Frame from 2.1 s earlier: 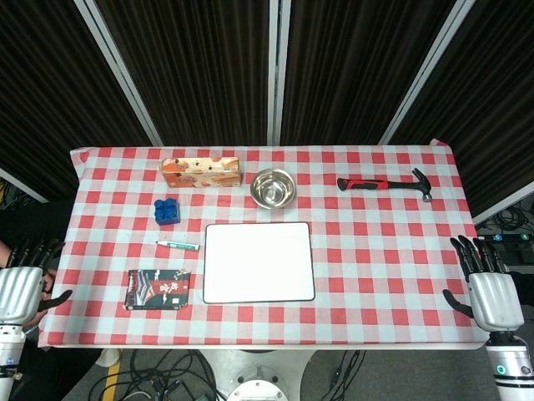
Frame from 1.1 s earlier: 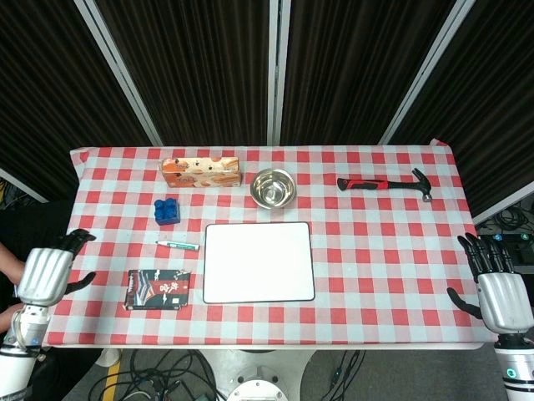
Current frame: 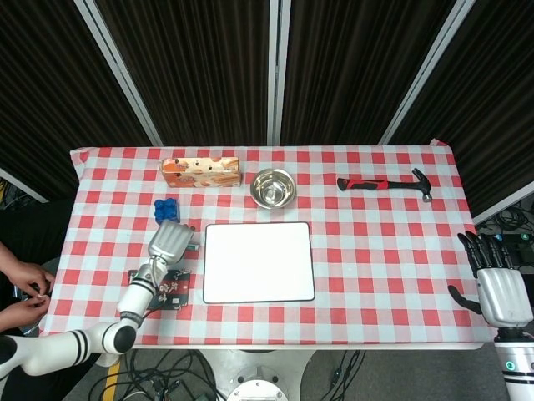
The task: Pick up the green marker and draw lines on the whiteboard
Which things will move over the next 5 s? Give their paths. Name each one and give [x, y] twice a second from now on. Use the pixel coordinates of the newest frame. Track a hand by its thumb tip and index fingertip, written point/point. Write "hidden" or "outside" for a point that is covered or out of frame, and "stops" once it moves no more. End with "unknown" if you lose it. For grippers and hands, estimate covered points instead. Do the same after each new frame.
green marker: [178, 245] [178, 245] [178, 245] [178, 245] [178, 245] [187, 245] [212, 247] [226, 247] [233, 247] [248, 248] [242, 250]
left robot hand: [187, 249]/[194, 230] [190, 249]/[198, 235] [193, 248]/[199, 238] [192, 248]/[199, 240] [192, 248]/[199, 241] [198, 248]/[202, 239] [220, 249]/[222, 239] [234, 249]/[237, 239] [242, 248]/[244, 238] [256, 250]/[258, 240] [250, 252]/[253, 242]
right robot hand: [450, 287]/[459, 234] [452, 288]/[461, 236] [454, 289]/[464, 237] [454, 290]/[465, 238] stops

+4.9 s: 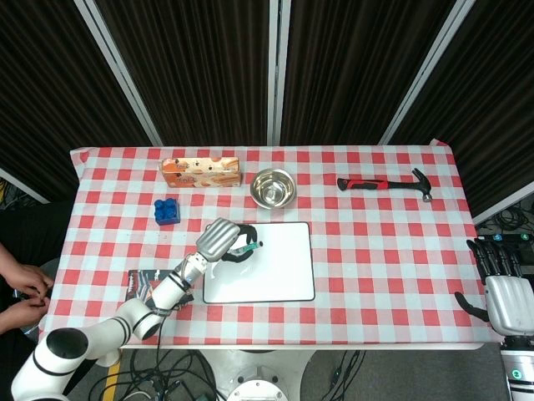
green marker: [244, 250] [235, 253] [252, 256] [246, 250] [203, 249] [217, 256] [237, 257] [239, 260] [251, 263] [261, 260] [222, 243]
left robot hand: [252, 251]/[255, 241] [244, 255]/[246, 245] [260, 258]/[263, 249] [255, 253]/[257, 243] [213, 252]/[215, 242] [225, 259]/[227, 248] [245, 260]/[247, 249] [247, 262]/[249, 252] [258, 265]/[261, 255] [269, 263]/[271, 253] [230, 248]/[235, 237]
right robot hand: [456, 293]/[468, 241] [454, 292]/[464, 241] [461, 294]/[472, 242] [461, 292]/[473, 239] [453, 291]/[464, 238] [455, 293]/[465, 240] [459, 294]/[470, 242] [458, 294]/[469, 242] [463, 295]/[476, 242] [472, 295]/[483, 243] [467, 294]/[479, 242]

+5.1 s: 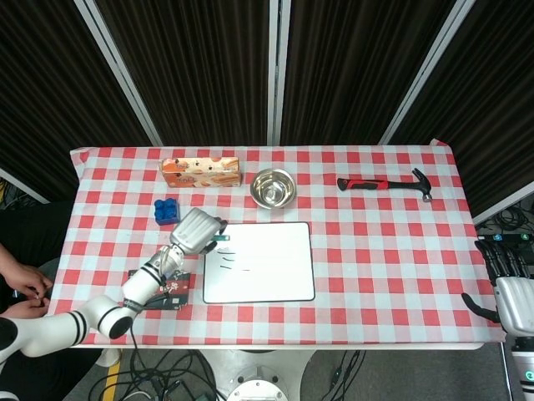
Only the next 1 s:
green marker: [208, 238] [171, 239] [171, 239]
left robot hand: [215, 243]/[222, 232] [183, 242]/[189, 231] [156, 247]/[162, 206]

